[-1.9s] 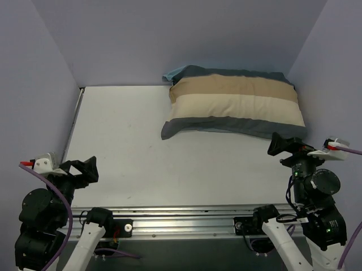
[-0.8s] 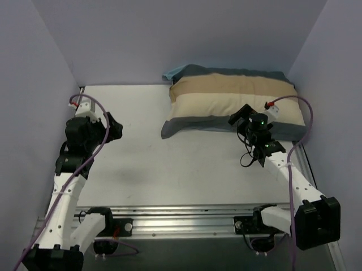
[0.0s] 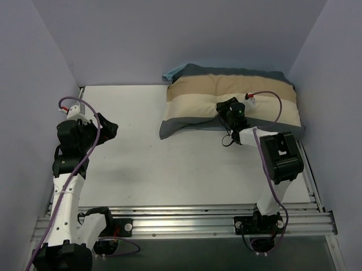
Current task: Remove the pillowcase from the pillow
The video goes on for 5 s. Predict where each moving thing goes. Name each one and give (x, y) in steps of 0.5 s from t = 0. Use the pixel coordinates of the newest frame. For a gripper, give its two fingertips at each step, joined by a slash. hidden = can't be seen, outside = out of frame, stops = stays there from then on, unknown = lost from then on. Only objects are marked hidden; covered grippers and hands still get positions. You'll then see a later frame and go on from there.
striped and blue pillowcase: (232, 102) (222, 120) (217, 135) (217, 143) (207, 138) (203, 138) (201, 138) (210, 138) (242, 128) (222, 137) (209, 142)
robot's left gripper: (101, 132)/(116, 125) (101, 132)/(117, 126) (114, 131)/(130, 127) (157, 130)/(173, 131) (158, 161)/(172, 160) (146, 140)/(163, 139) (158, 138)/(175, 137) (162, 140)/(178, 139) (196, 149)/(212, 149) (169, 157)/(183, 153) (130, 149)/(147, 145)
robot's right gripper: (218, 105)/(221, 108) (212, 121)/(213, 122) (224, 137)/(238, 141) (223, 138)/(239, 146) (209, 126)/(225, 131) (226, 118)/(242, 125) (215, 128)/(227, 136) (219, 129)/(220, 129) (227, 111)/(229, 111) (197, 121)/(200, 121) (168, 122)/(188, 119)

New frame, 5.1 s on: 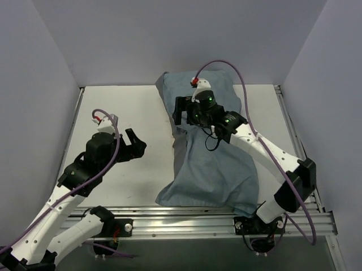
striped and blue pillowcase: (206, 143) (205, 143) (201, 146) (202, 146) (202, 146) (202, 144) (201, 134) (201, 131) (205, 130) stops
robot's left gripper: (128, 147)/(146, 144) (163, 148)/(181, 147) (157, 183)/(158, 182) (142, 154)/(160, 151) (172, 131)/(185, 128) (193, 159)/(200, 158) (180, 149)/(197, 151) (130, 124)/(146, 119) (151, 155)/(165, 151) (145, 159)/(160, 154) (144, 157)/(160, 153)
robot's right gripper: (173, 116)/(194, 113) (213, 126)/(235, 127) (214, 134)/(236, 135) (214, 129)/(236, 130) (211, 141)/(231, 143) (210, 131)/(230, 132) (213, 106)/(234, 108) (205, 140)/(224, 142) (221, 132)/(241, 137) (183, 129)/(205, 125) (175, 129)/(196, 124)

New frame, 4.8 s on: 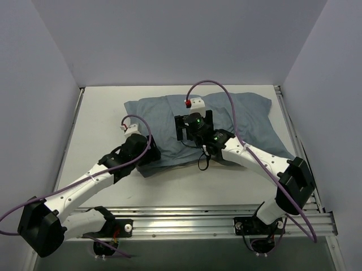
striped and blue pillowcase: (206, 130) (205, 130) (207, 130) (207, 130) (207, 130) (207, 130) (212, 131) (219, 132) (221, 133) (219, 132) (221, 123)
white pillow: hidden hidden (206, 129) (206, 129) (206, 129) (206, 129) (211, 130) (219, 131) (221, 132) (219, 131) (221, 122)
robot's left gripper: (144, 157)/(159, 152) (145, 159)/(157, 155) (147, 159)/(156, 155) (154, 131)/(170, 130) (172, 126)/(186, 127) (141, 140)/(150, 138) (150, 146)/(156, 145) (165, 151)/(170, 150) (164, 154)/(170, 153) (164, 156)/(169, 155) (169, 161)/(174, 160)
robot's right gripper: (180, 130)/(201, 126) (180, 127)/(201, 123) (206, 127)/(215, 127) (203, 130)/(205, 130) (203, 131)/(205, 131) (205, 132)/(207, 132) (204, 133)/(212, 132) (174, 131)/(193, 125) (175, 149)/(196, 147) (176, 148)/(185, 147) (184, 130)/(186, 130)

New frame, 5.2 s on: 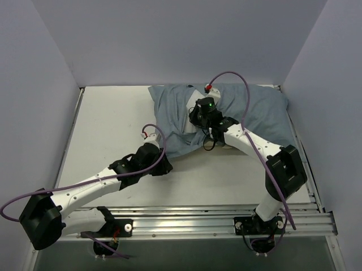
striped and blue pillowcase: (223, 118) (223, 121) (221, 122) (220, 123) (220, 125) (218, 132) (211, 140) (210, 143) (209, 143) (209, 143) (215, 142)
white pillow: (222, 116) (223, 119) (221, 120) (221, 121) (221, 123) (218, 130) (211, 138) (209, 141) (208, 142) (209, 142) (214, 141)
robot's left gripper: (168, 167)/(172, 167) (165, 149)/(181, 147) (173, 143)/(183, 142) (168, 147)/(168, 147) (164, 148)/(164, 148) (158, 149)/(158, 149) (143, 160)/(143, 160) (145, 160)/(145, 160) (146, 163)/(146, 163) stops
robot's right gripper: (189, 116)/(191, 116) (189, 122)/(190, 123) (186, 124)/(187, 124) (185, 127)/(186, 127) (194, 125)/(196, 125) (200, 128)/(201, 129) (217, 119)/(218, 119) (163, 145)/(178, 135) (148, 155)/(162, 139) (152, 154)/(166, 139) (163, 141)/(165, 140)

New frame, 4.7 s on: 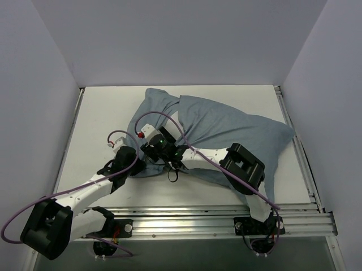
striped and blue pillowcase: (210, 142) (218, 142) (223, 145) (224, 149) (223, 153) (218, 160) (215, 164) (215, 164) (215, 164) (212, 163) (217, 165)
white pillow: (210, 141) (218, 141) (222, 144) (223, 148) (222, 153) (221, 160) (222, 164) (222, 163) (221, 163) (218, 162) (223, 163)
robot's left gripper: (144, 163)/(144, 163) (146, 162)/(146, 162) (147, 158)/(147, 158) (153, 157)/(153, 157) (161, 156)/(161, 156) (141, 165)/(155, 162) (152, 152)/(167, 155) (157, 146)/(172, 151) (162, 142)/(162, 142) (155, 142)/(155, 142) (145, 140)/(145, 140)
robot's right gripper: (154, 150)/(166, 139) (171, 140)/(172, 139) (179, 141)/(181, 140) (177, 144)/(179, 143) (175, 152)/(176, 151) (175, 176)/(176, 174) (178, 177)/(185, 166) (181, 160)/(194, 151) (173, 154)/(188, 144) (163, 158)/(178, 148) (183, 155)/(184, 154)

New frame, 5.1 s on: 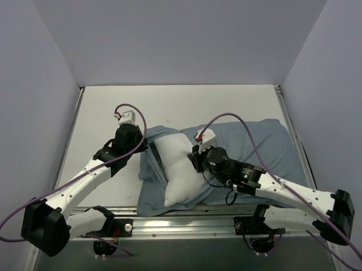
striped and blue pillowcase: (219, 166) (223, 168) (224, 172) (224, 173) (227, 170) (228, 172) (225, 172) (208, 165) (184, 149) (179, 143) (179, 143)
white pillow: (226, 163) (230, 165) (226, 167) (226, 167) (230, 164) (232, 166) (229, 165) (211, 157) (183, 139) (178, 134) (178, 134)
robot's left gripper: (145, 140)/(145, 140) (156, 148)/(156, 148) (140, 144)/(154, 137) (150, 150)/(165, 148) (167, 152)/(182, 153) (176, 167)/(191, 173) (190, 136)/(205, 139) (182, 154)/(196, 153) (160, 147)/(174, 143) (155, 138)/(170, 135) (147, 146)/(162, 144)
robot's right gripper: (189, 155)/(190, 154) (193, 164)/(194, 162) (185, 156)/(202, 146) (216, 147)/(238, 149) (200, 136)/(218, 135) (179, 119)/(196, 113) (246, 127)/(268, 138) (202, 129)/(219, 131) (161, 110)/(177, 106) (183, 126)/(206, 117) (180, 175)/(199, 160)

